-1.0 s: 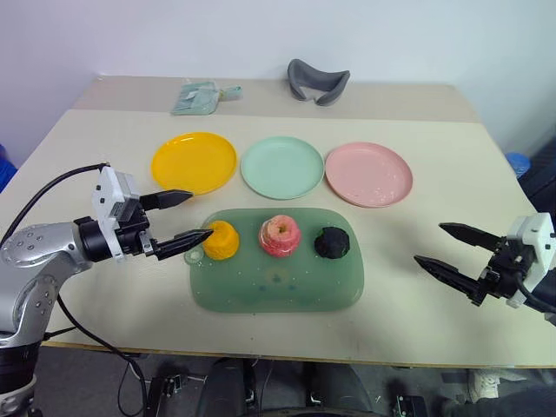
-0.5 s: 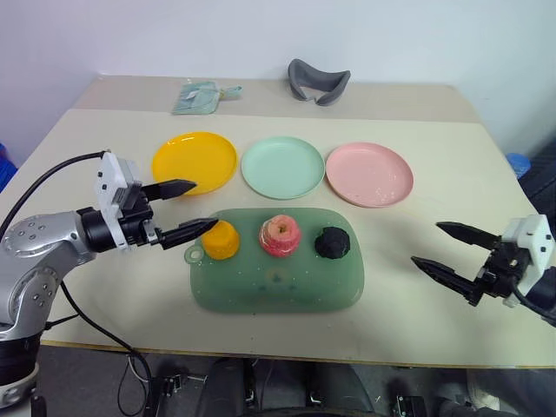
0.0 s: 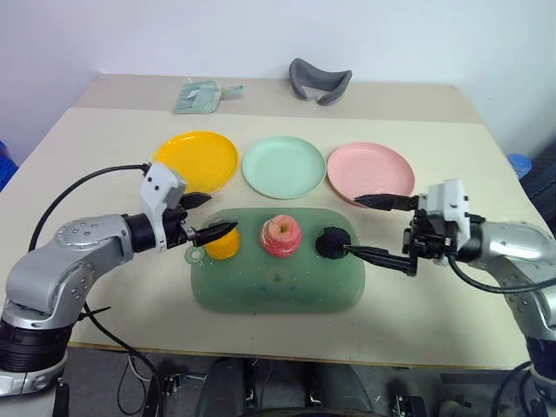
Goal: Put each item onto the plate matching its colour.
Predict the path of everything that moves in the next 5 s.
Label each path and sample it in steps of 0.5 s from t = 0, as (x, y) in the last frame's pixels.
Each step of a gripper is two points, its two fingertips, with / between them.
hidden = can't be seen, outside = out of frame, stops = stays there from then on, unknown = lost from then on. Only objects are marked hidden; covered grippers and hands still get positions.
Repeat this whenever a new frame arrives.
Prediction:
yellow-orange fruit: (221, 240) (222, 235) (223, 228) (207, 180) (195, 153) (197, 154) (198, 155) (198, 155) (198, 155) (191, 156) (194, 156)
pink-red apple: (281, 235) (281, 235) (281, 235) (281, 235) (281, 235) (281, 235) (281, 235) (280, 233) (317, 153) (366, 161) (380, 163)
left gripper: (212, 197)/(238, 222) (214, 207)/(239, 230) (215, 215)/(239, 235) (195, 170)/(222, 182) (181, 144)/(209, 151) (199, 181)/(220, 204) (225, 228)/(233, 271) (226, 233)/(232, 278) (229, 202)/(247, 239) (247, 201)/(268, 232) (252, 214)/(265, 251)
right gripper: (354, 200)/(342, 247) (339, 199)/(330, 246) (333, 199)/(324, 247) (331, 176)/(316, 220) (328, 149)/(308, 190) (310, 176)/(293, 215) (288, 210)/(277, 249) (277, 211)/(268, 240) (328, 132)/(303, 156) (372, 144)/(346, 157) (372, 166)/(348, 183)

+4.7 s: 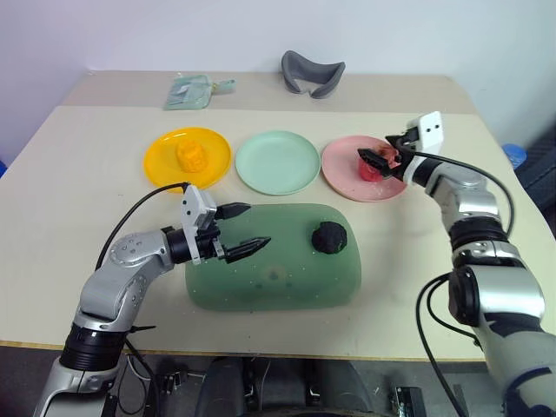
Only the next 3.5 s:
dark green avocado: (328, 237) (332, 238) (333, 237) (323, 218) (284, 158) (281, 167) (285, 168) (288, 169)
left gripper: (252, 206)/(271, 238) (252, 219)/(261, 259) (249, 225)/(254, 269) (238, 213)/(251, 251) (221, 178)/(252, 200) (218, 171)/(252, 194) (204, 193)/(233, 219) (196, 207)/(222, 234)
right gripper: (385, 137)/(357, 149) (363, 186)/(341, 206) (345, 217)/(328, 240) (325, 208)/(310, 226) (290, 148)/(272, 165) (300, 141)/(280, 170) (388, 188)/(359, 214) (441, 216)/(407, 241)

